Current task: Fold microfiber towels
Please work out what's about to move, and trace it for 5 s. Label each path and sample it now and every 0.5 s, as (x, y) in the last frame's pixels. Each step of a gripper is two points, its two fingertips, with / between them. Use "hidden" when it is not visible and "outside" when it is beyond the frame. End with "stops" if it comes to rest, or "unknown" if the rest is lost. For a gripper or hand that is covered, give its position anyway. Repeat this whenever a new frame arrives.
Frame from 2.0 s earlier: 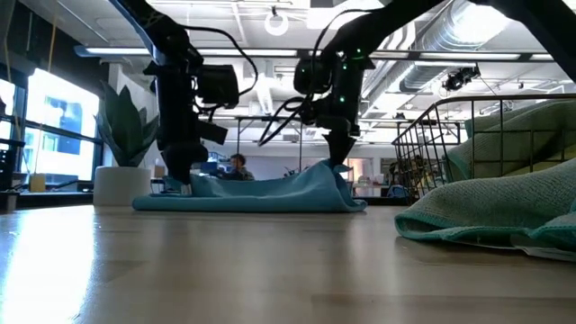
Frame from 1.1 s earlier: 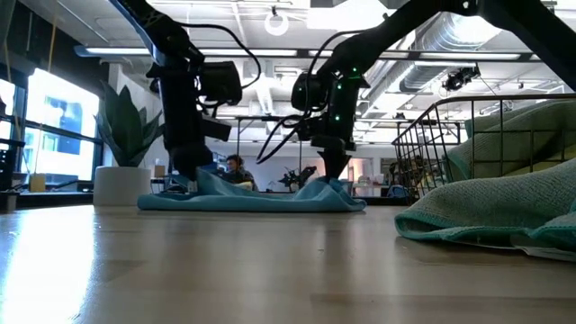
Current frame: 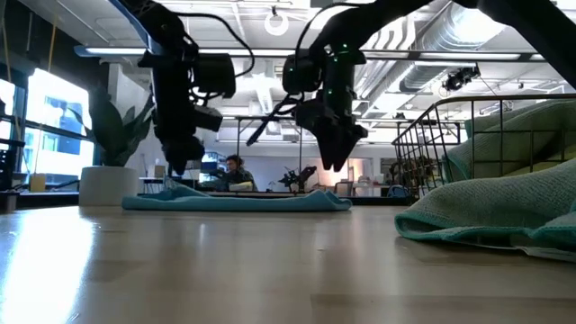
robot's left gripper: (176, 165)/(179, 172) (185, 166)/(184, 171) (154, 193)/(152, 200) (147, 200)/(146, 206) stops
robot's right gripper: (327, 169)/(336, 171) (333, 174)/(341, 174) (326, 194)/(335, 194) (326, 193)/(334, 194) (319, 179)/(328, 180) (313, 189)/(323, 190) (318, 194)/(329, 194) (319, 192)/(330, 191) (313, 193)/(325, 192) (316, 199)/(328, 197) (323, 198)/(334, 196)

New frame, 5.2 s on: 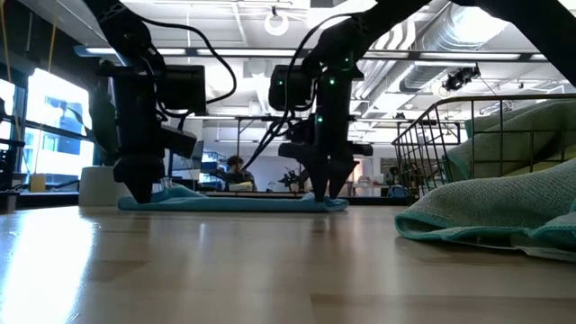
blue microfiber towel: (232, 201) (234, 201) (236, 202) (238, 202) stops
robot's left gripper: (146, 201)/(146, 207) (146, 200)/(147, 207) (147, 200)/(147, 207) (145, 202)/(146, 208) (143, 202)/(144, 208) (143, 202)/(144, 208) (145, 198)/(146, 203) (157, 181)/(159, 184) (184, 192)/(187, 194) (162, 207)/(165, 211) (162, 208)/(165, 212)
robot's right gripper: (319, 201)/(331, 199) (321, 208)/(324, 208) (331, 202)/(331, 202) (344, 202)/(344, 202) (353, 203)/(357, 202) (368, 201)/(368, 201) (374, 188)/(375, 187) (320, 182)/(323, 182) (330, 198)/(333, 197) (329, 197)/(331, 197) (332, 210)/(335, 209)

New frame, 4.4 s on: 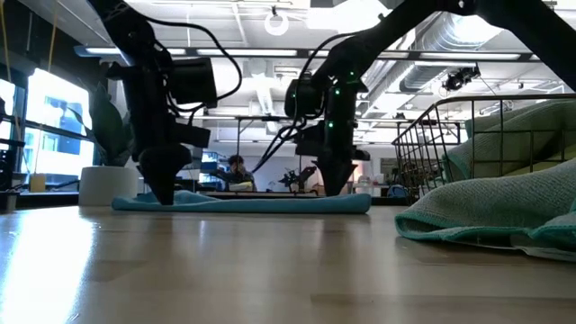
blue microfiber towel: (241, 202) (241, 202) (240, 202) (240, 203) (242, 204) (238, 205) (226, 207) stops
green microfiber towel: (515, 140) (515, 140) (515, 140) (515, 140) (515, 140) (515, 140) (515, 140) (515, 140) (508, 140) (492, 142) (489, 143)
yellow microfiber towel: (547, 166) (547, 166) (547, 166) (547, 166) (547, 166) (547, 166) (547, 166) (547, 166) (545, 165) (536, 162) (533, 162)
robot's left gripper: (162, 207)/(165, 211) (163, 207)/(165, 211) (162, 208)/(164, 212) (184, 193)/(187, 196) (174, 192)/(178, 197) (151, 202)/(155, 206) (135, 208)/(139, 210) (167, 179)/(171, 181) (159, 188)/(158, 190) (142, 211)/(144, 212) (142, 211)/(144, 212)
robot's right gripper: (329, 199)/(332, 198) (331, 208)/(334, 208) (341, 208)/(343, 207) (309, 181)/(311, 181) (324, 210)/(327, 210) (327, 213)/(330, 213) (322, 208)/(324, 207) (325, 164)/(327, 164) (338, 153)/(341, 155) (332, 155)/(347, 164) (315, 127)/(331, 137)

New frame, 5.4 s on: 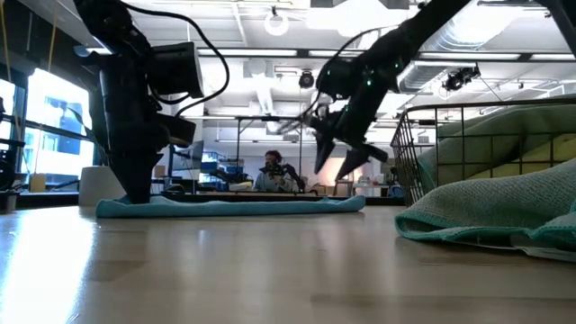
blue microfiber towel: (228, 207) (228, 207) (228, 207) (228, 207) (229, 207) (229, 207) (237, 207) (247, 206) (262, 198) (253, 194) (235, 195)
wire basket: (486, 154) (492, 151) (497, 148) stops
green microfiber towel: (489, 143) (505, 143) (521, 142) (527, 142) stops
robot's left gripper: (141, 212)/(144, 212) (140, 212)/(143, 212) (141, 212)/(143, 212) (143, 212)/(146, 212) (145, 211)/(148, 212) (145, 211)/(148, 212) (145, 211)/(149, 211) (166, 187)/(171, 185) (176, 132)/(182, 123) (173, 113)/(179, 102) (170, 90)/(176, 74)
robot's right gripper: (315, 173)/(334, 181) (356, 194)/(376, 198) (319, 150)/(336, 157) (330, 186)/(348, 191) (327, 204)/(344, 210) (323, 210)/(336, 214) (329, 213)/(331, 214) (338, 202)/(338, 202) (344, 180)/(344, 180) (283, 149)/(283, 149) (233, 156)/(233, 156)

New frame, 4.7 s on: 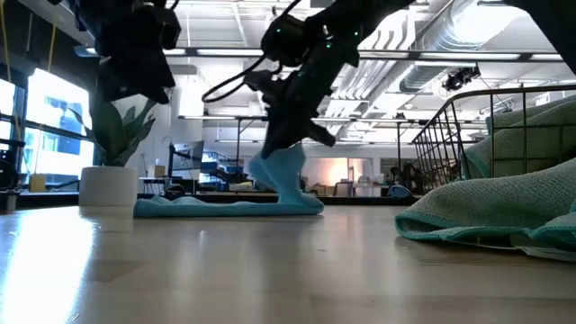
blue microfiber towel: (245, 194) (228, 196) (216, 198) (211, 201) (206, 205) (205, 205) (218, 204) (231, 204) (244, 204) (257, 203) (261, 203)
robot's left gripper: (169, 103)/(175, 90) (183, 71)/(189, 53) (187, 53)/(193, 32) (184, 56)/(190, 35) (143, 108)/(150, 97) (148, 178)/(155, 172) (158, 215)/(165, 213) (187, 213)/(195, 210) (221, 193)/(229, 190) (203, 208)/(211, 206) (209, 211)/(218, 210)
robot's right gripper: (265, 157)/(265, 157) (219, 152)/(219, 152) (198, 168)/(198, 169) (175, 139)/(190, 159) (232, 168)/(249, 184) (321, 167)/(327, 165) (329, 140)/(338, 139) (346, 129)/(354, 126) (353, 98)/(366, 102) (338, 131)/(351, 141) (321, 160)/(337, 172)

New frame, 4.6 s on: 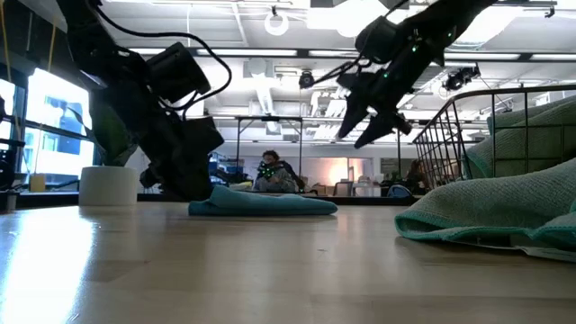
blue microfiber towel: (259, 203) (261, 203) (263, 203) (265, 203) (264, 203) (263, 203) (288, 199) (331, 183) (374, 162) (407, 142) (433, 117)
robot's left gripper: (206, 209)/(214, 207) (211, 210)/(220, 208) (211, 211)/(219, 209) (211, 211)/(219, 209) (212, 210)/(220, 208) (213, 209)/(222, 206) (225, 175)/(234, 167) (232, 138)/(239, 128) stops
robot's right gripper: (339, 137)/(353, 147) (316, 164)/(332, 177) (301, 189)/(321, 205) (298, 196)/(317, 213) (294, 195)/(309, 212) (304, 208)/(305, 209) (316, 197)/(316, 197) (346, 160)/(346, 160) (381, 126)/(381, 126) (414, 106)/(414, 106) (445, 80)/(445, 80)

